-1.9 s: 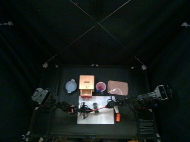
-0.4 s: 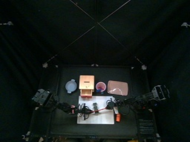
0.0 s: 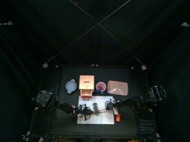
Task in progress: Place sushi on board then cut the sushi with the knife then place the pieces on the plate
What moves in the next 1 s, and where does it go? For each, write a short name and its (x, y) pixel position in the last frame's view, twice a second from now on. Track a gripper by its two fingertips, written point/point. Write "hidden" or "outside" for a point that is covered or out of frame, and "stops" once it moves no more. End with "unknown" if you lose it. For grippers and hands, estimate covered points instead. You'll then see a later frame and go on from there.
red knife: (99, 111) (100, 111) (100, 107)
robot's left gripper: (92, 114)/(92, 115) (93, 115)/(93, 116) (93, 109)/(93, 111)

